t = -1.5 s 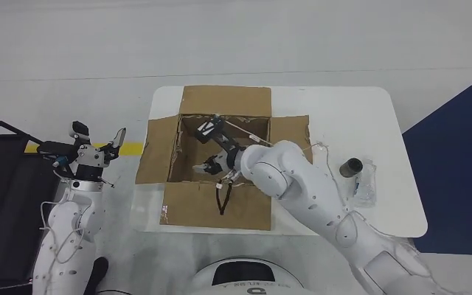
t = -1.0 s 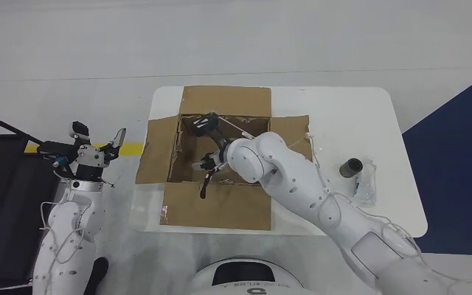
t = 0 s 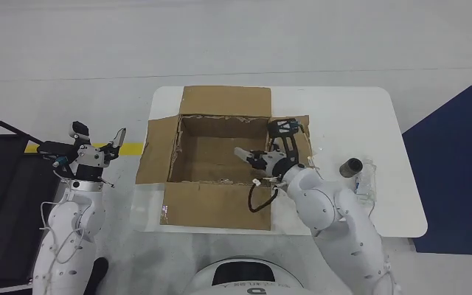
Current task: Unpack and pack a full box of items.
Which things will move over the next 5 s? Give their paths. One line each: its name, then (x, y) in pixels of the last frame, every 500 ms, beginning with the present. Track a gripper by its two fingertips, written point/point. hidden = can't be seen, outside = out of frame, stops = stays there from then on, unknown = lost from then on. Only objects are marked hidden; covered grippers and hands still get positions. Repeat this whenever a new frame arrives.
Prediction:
open cardboard box: (222, 153) (218, 152) (215, 151) (215, 151) (215, 151) (213, 157) (210, 165) stops
round metal flange: (226, 184) (223, 184) (221, 184) hidden hidden hidden (220, 195) (220, 195) hidden hidden hidden
robot's right gripper: (233, 150)/(270, 142) (247, 149)/(279, 148) (232, 150)/(269, 142) (199, 165)/(224, 149) (199, 169)/(221, 158) (195, 183)/(216, 173) (201, 188)/(222, 177) (206, 200)/(225, 186) (210, 200)/(225, 188) (217, 183)/(222, 180) (217, 170)/(221, 167)

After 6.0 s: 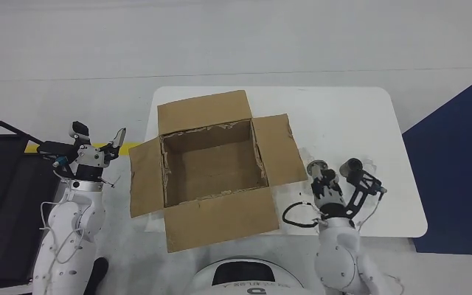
round metal flange: (317, 170) (325, 182) (332, 195) (330, 198) (327, 199) hidden (327, 198) stops
robot's right gripper: (319, 167)/(323, 169) (332, 196)/(335, 200) (335, 198)/(338, 202) (331, 195)/(334, 199) (329, 186)/(343, 202) (307, 167)/(336, 188) (308, 172)/(342, 192) (324, 186)/(340, 194) (323, 190)/(341, 197) (322, 191)/(339, 198) (334, 194)/(338, 196)

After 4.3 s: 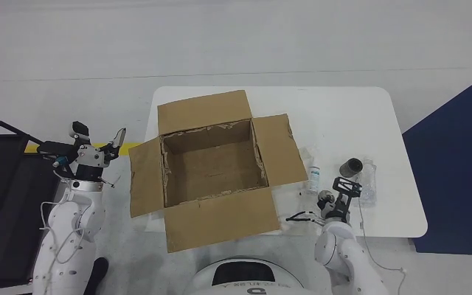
open cardboard box: (213, 164) (213, 164) (213, 164) (213, 164) (213, 164) (213, 164) (213, 164) (213, 164) (213, 164) (222, 165) (228, 162)
round metal flange: (326, 198) (326, 197) (331, 194) (320, 183) (274, 164) (231, 152) (212, 155) (222, 154) (231, 150) (242, 146) hidden
robot's right gripper: (323, 191)/(341, 198) (329, 193)/(336, 195) (337, 192)/(340, 194) (329, 180)/(333, 181) (278, 160)/(282, 160) (233, 147)/(237, 146) (210, 150)/(214, 148) (230, 144)/(233, 144) (228, 141)/(229, 141) (256, 137)/(256, 137) (239, 130)/(240, 130)

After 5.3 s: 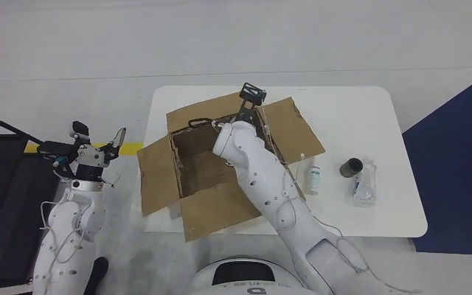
small white spray bottle: (313, 178) (313, 178) hidden hidden (313, 178) hidden hidden hidden (327, 151) (249, 136) (231, 136)
robot's right gripper: (243, 119)/(243, 119) (251, 116)/(252, 116) (312, 154)/(318, 163) (317, 171)/(324, 187) (315, 168)/(331, 193) (307, 167)/(327, 189) (311, 176)/(321, 186) (323, 189)/(330, 197) (319, 151)/(324, 160) (236, 135)/(246, 138) (228, 142)/(238, 143)

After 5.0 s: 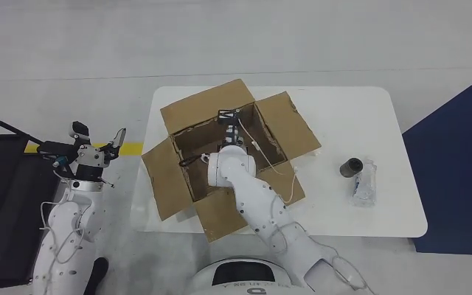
small white spray bottle: (231, 136) (253, 144) (255, 150) stops
robot's right gripper: (228, 142)/(238, 143) (247, 150)/(261, 150) (244, 131)/(286, 147) (319, 164)/(341, 203) (341, 158)/(355, 200) (380, 170)/(390, 214) (375, 173)/(401, 214) (364, 170)/(398, 207) (365, 172)/(395, 204) (372, 183)/(382, 193) (383, 182)/(386, 190)

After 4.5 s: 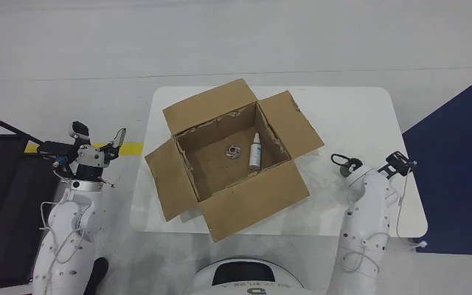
clear plastic water bottle: hidden hidden (340, 160) (326, 148) (271, 138) (226, 146) (212, 159) (209, 167) stops
robot's right gripper: (372, 183)/(382, 193) (383, 182)/(386, 190) (356, 153)/(356, 161) (344, 149)/(345, 157) (260, 128)/(264, 131) (218, 142)/(225, 143) (209, 149)/(227, 148) (221, 134)/(266, 138) (304, 129)/(335, 159) (346, 154)/(368, 191) (356, 163)/(366, 183)

